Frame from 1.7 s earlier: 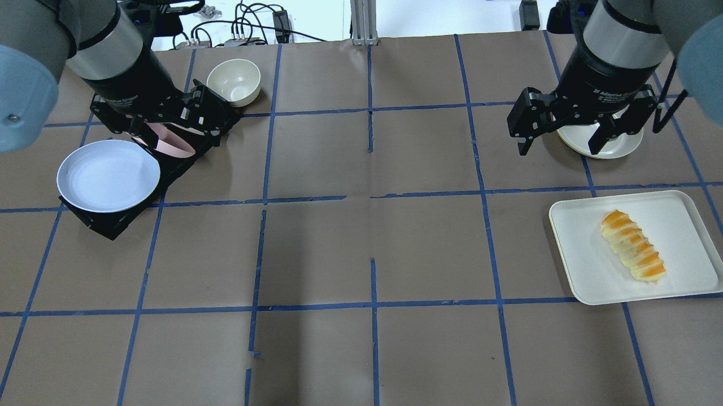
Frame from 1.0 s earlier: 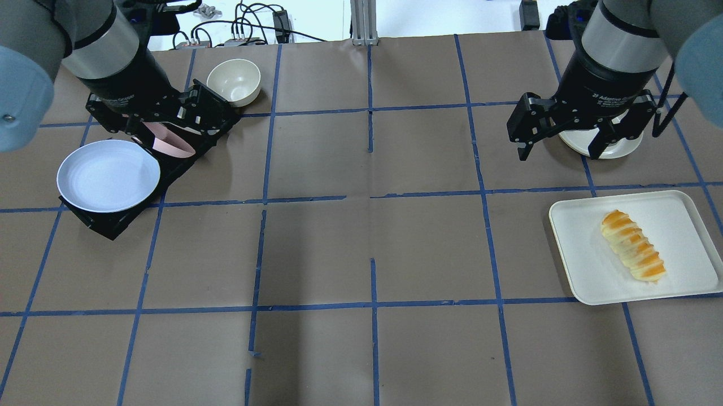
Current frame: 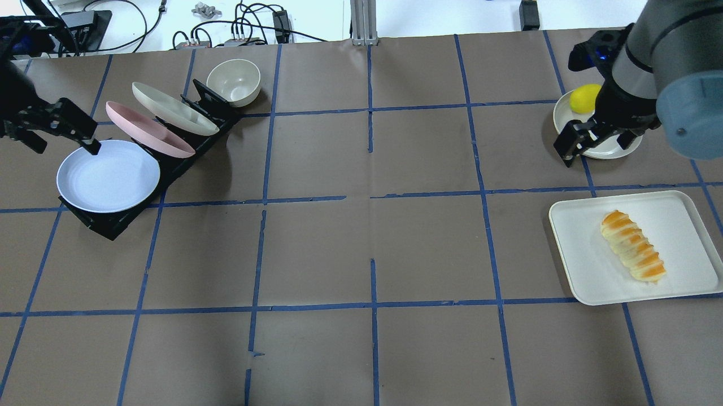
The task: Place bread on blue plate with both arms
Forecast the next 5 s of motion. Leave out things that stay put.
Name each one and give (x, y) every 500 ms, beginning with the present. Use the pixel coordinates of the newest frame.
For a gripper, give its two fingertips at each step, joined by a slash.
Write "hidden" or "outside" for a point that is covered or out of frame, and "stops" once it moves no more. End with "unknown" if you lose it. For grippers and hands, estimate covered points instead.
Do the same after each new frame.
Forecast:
blue plate: (108, 176) (108, 176) (108, 176) (108, 176) (109, 176) (110, 176) (88, 170) (65, 164) (113, 171) (196, 176) (253, 178)
striped bread roll: (634, 246) (634, 246) (634, 246) (634, 246) (634, 247) (634, 249) (649, 220) (664, 190) (607, 167) (557, 171) (554, 176)
robot's left gripper: (48, 148)/(98, 149) (24, 147)/(63, 149) (29, 136)/(59, 139) (55, 145)/(81, 146) (72, 161)/(89, 160) (77, 162)/(80, 162) (54, 152)/(55, 152) (31, 149)/(32, 149) (64, 159)/(66, 159) (158, 162)/(160, 161) (216, 165)/(218, 165)
robot's right gripper: (566, 160)/(618, 145) (603, 194)/(645, 182) (608, 217)/(647, 208) (602, 234)/(641, 226) (603, 242)/(641, 233) (612, 242)/(630, 237) (633, 226)/(641, 224) (647, 176)/(653, 174) (589, 143)/(596, 142) (542, 153)/(549, 153) (539, 158)/(546, 158)

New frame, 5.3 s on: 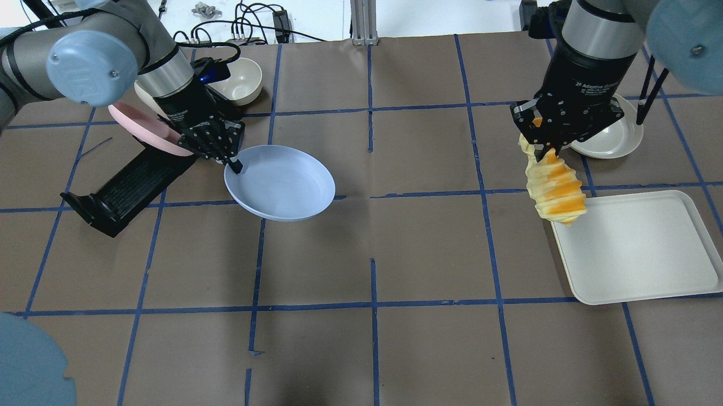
blue plate: (279, 183) (302, 178) (326, 173) (345, 169) (367, 180) (374, 186) stops
striped bread roll: (554, 177) (549, 172) (544, 167) (540, 162) (483, 155) (439, 158) (409, 166) (387, 176) (370, 173) (369, 177) (367, 178)
robot's left gripper: (237, 170)/(239, 170) (249, 171)/(251, 170) (279, 164)/(282, 164) (315, 161)/(317, 161) (326, 169)/(328, 169) (315, 167)/(337, 162) (257, 147)/(296, 138) (188, 146)/(236, 141) (175, 152)/(226, 148) (154, 146)/(209, 141) (150, 135)/(207, 126)
robot's right gripper: (539, 159)/(546, 158) (535, 147)/(541, 147) (532, 145)/(539, 145) (521, 144)/(527, 144) (472, 137)/(477, 136) (433, 136)/(438, 136) (405, 146)/(409, 146) (382, 160)/(386, 159) (364, 157)/(368, 157) (357, 164)/(377, 162) (350, 155)/(390, 151)

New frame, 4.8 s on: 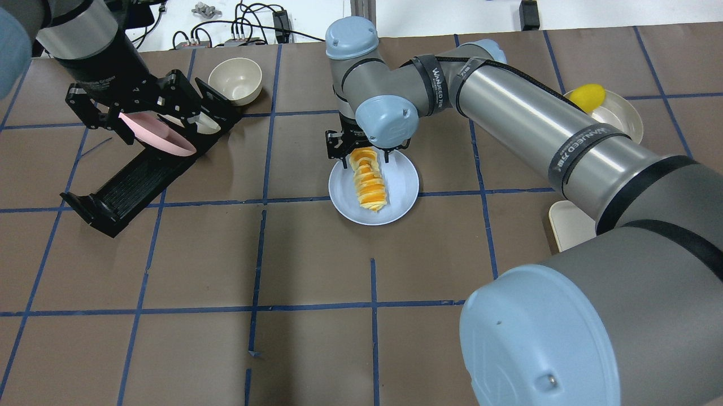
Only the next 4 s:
robot's left gripper: (137, 139)/(195, 131) (153, 133)/(210, 125) (141, 125)/(201, 118) (138, 124)/(200, 116) (139, 125)/(200, 117) stops
robot's right gripper: (350, 164)/(384, 160) (364, 124)/(407, 119) (430, 57)/(482, 53) (471, 48)/(534, 43) (467, 75)/(531, 69) (473, 94)/(538, 87) (472, 94)/(537, 87) (475, 95)/(535, 89) (483, 96)/(542, 89)

